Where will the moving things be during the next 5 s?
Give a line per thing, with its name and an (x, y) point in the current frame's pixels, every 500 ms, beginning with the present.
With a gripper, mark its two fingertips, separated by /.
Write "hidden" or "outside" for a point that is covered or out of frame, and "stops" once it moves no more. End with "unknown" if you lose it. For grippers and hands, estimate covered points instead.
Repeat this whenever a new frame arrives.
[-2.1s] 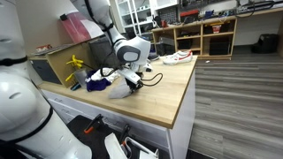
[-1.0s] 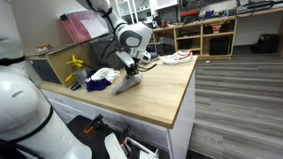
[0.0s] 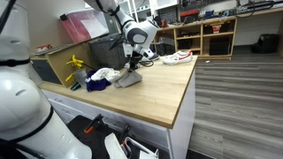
gripper: (130, 72)/(130, 71) (133, 70)/(133, 69) (136, 73)/(136, 73) (144, 72)/(145, 68) (147, 64)/(147, 58) (137, 64)/(134, 58) (135, 77)/(131, 74) (139, 78)/(138, 78) (142, 76)/(142, 76) (139, 75)/(139, 75) (142, 73)/(142, 73)

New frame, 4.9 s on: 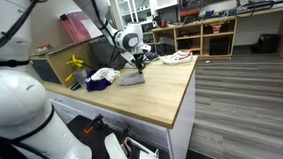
gripper: (141, 73)/(141, 73) (143, 75)/(143, 75) (142, 77)/(142, 77) (150, 76)/(150, 76) (148, 71)/(148, 71) (136, 68)/(136, 68) (130, 63)/(130, 63) (126, 58)/(126, 58) (127, 50)/(121, 49) (128, 43)/(115, 43) (123, 36)/(110, 36)

